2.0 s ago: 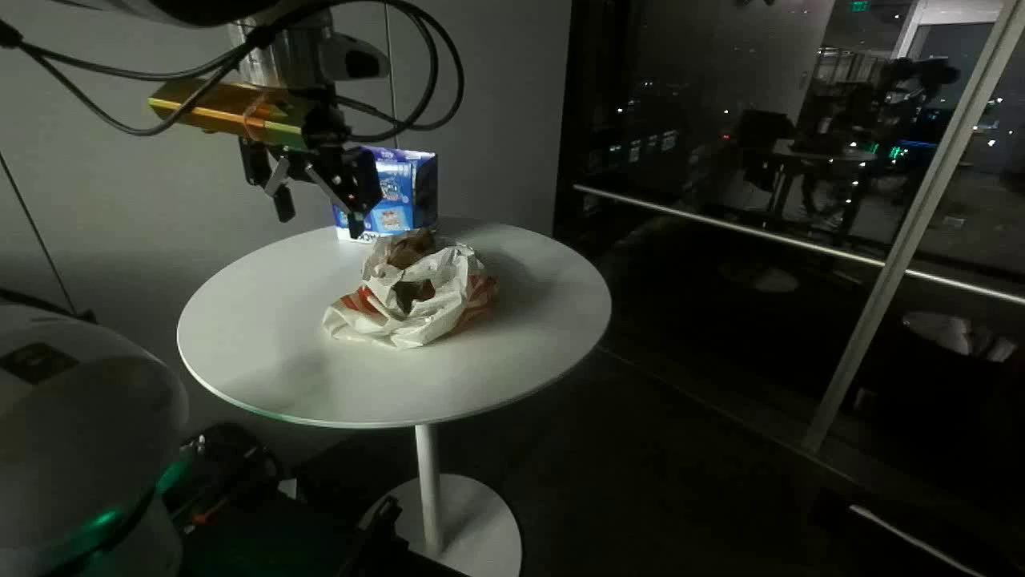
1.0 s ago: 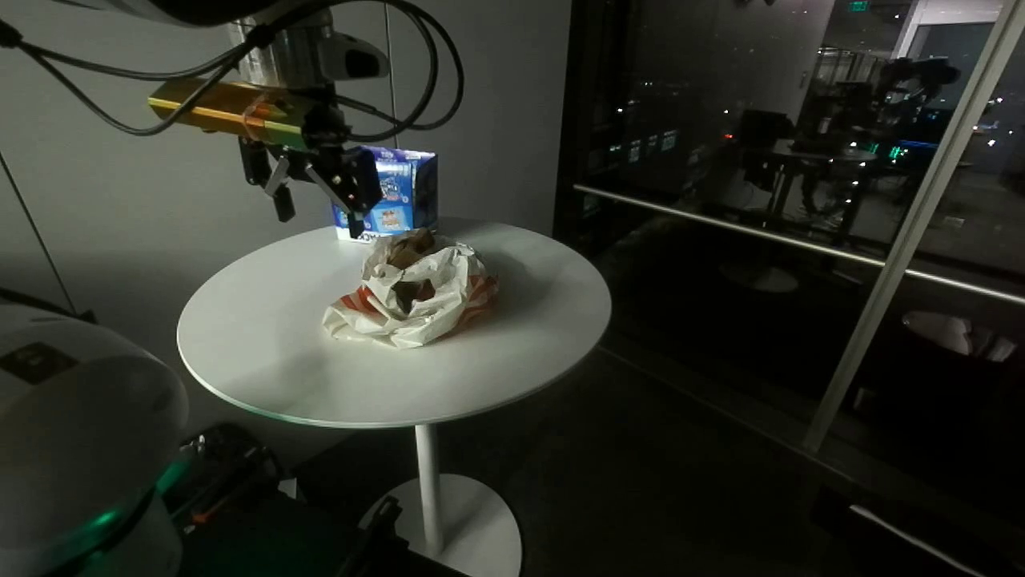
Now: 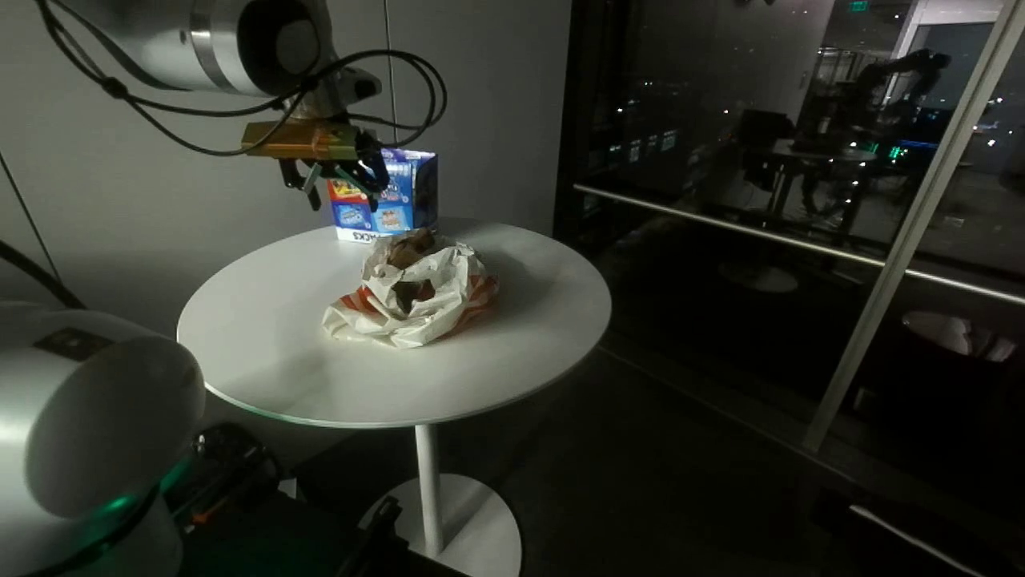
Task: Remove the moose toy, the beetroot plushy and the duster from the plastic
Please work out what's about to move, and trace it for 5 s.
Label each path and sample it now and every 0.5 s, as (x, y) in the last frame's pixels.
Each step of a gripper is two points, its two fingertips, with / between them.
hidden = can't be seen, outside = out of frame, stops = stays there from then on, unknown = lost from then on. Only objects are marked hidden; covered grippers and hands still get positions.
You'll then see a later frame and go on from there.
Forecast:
brown moose toy: (407, 255) (407, 255) (407, 255) (407, 255) (407, 256) (407, 249) (407, 238) (351, 235) (276, 234) (271, 251) (276, 270)
gripper: (375, 208)/(322, 208) (387, 218)/(340, 225) (418, 244)/(375, 252) (426, 251)/(385, 259) (425, 266)/(398, 271) (412, 266)/(407, 267) (418, 244)/(414, 245) (363, 168)/(358, 169) (275, 200)/(270, 200) (281, 254)/(263, 257) (329, 216)/(286, 223)

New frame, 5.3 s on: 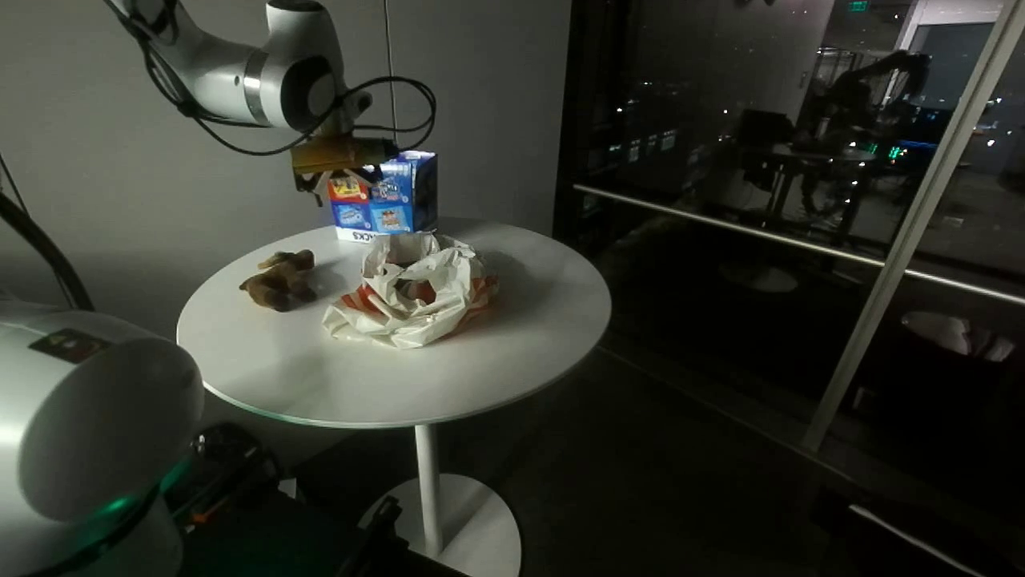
gripper: (367, 197)/(322, 204) (375, 200)/(329, 207) (401, 206)/(359, 205) (443, 225)/(406, 222) (445, 240)/(411, 234) (453, 259)/(420, 254) (457, 265)/(423, 261) (469, 270)/(435, 266) (464, 275)/(446, 272) (459, 266)/(456, 265) (461, 245)/(449, 243)

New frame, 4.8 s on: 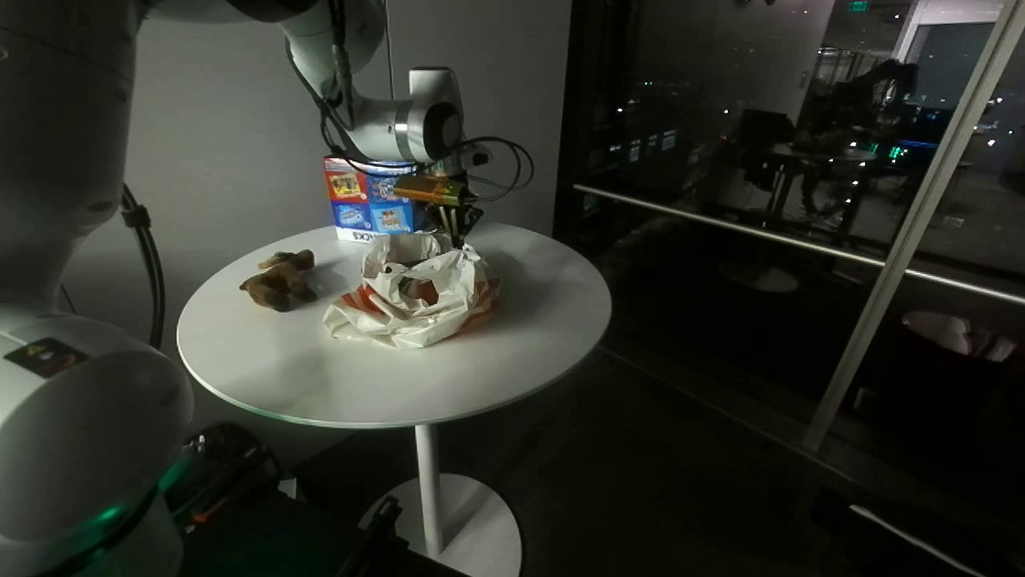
red beetroot plushy: (434, 288) (434, 288) (434, 288) (434, 288) (434, 288) (439, 265) (436, 208) (377, 187) (355, 217) (332, 248) (319, 266)
gripper: (462, 248)/(458, 247) (452, 252)/(427, 248) (463, 262)/(426, 262) (460, 265)/(434, 266) (454, 266)/(449, 267) (453, 235)/(450, 235) (440, 166)/(437, 166) (348, 127)/(344, 127) (308, 188)/(298, 187) (350, 209)/(314, 207) (423, 232)/(381, 233)

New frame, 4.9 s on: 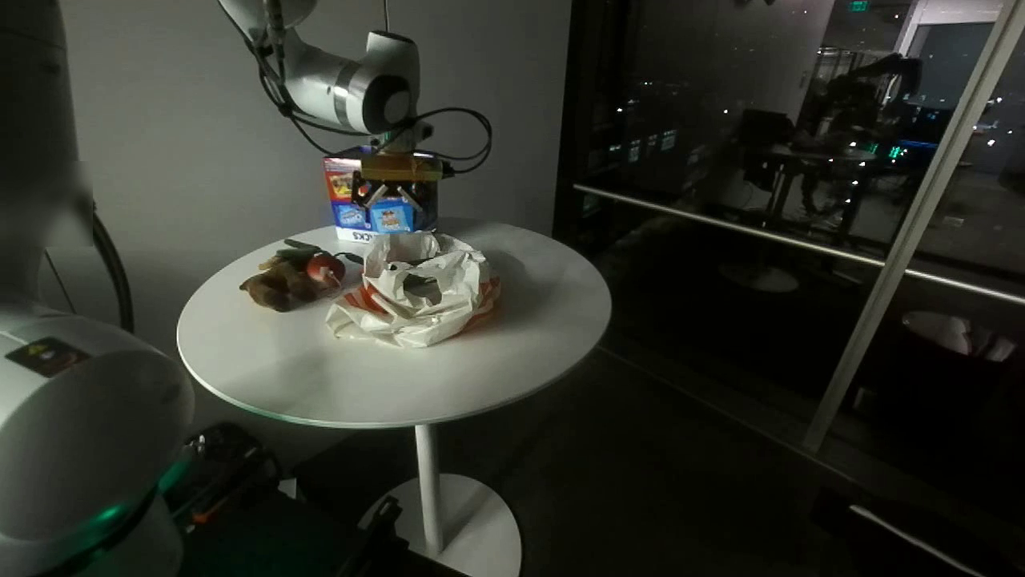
gripper: (413, 221)/(371, 221) (428, 260)/(386, 262) (443, 263)/(405, 272) (444, 260)/(406, 263) (445, 260)/(407, 263) (450, 270)/(416, 268) (440, 275)/(408, 271) (429, 276)/(398, 265) (429, 256)/(399, 243) (423, 278)/(394, 265) (415, 283)/(393, 275)

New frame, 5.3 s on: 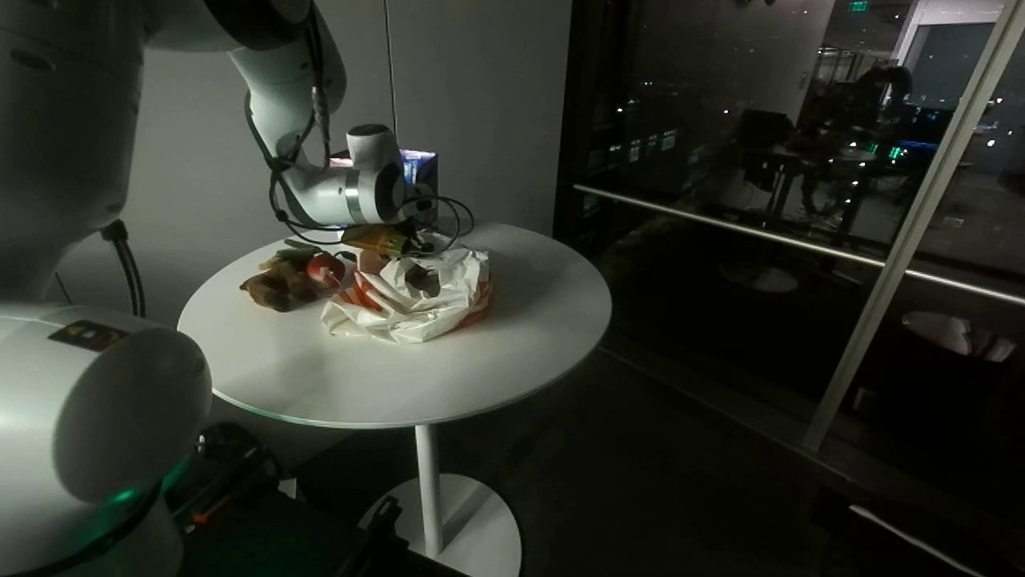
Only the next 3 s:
dark grey duster: (420, 282) (420, 244) (377, 229) (323, 256) (306, 277) stops
gripper: (422, 277)/(402, 272) (445, 234)/(423, 234) (399, 218)/(375, 220) (316, 247)/(288, 250) (339, 288)/(302, 294) (360, 270)/(319, 277) (373, 225)/(329, 229)

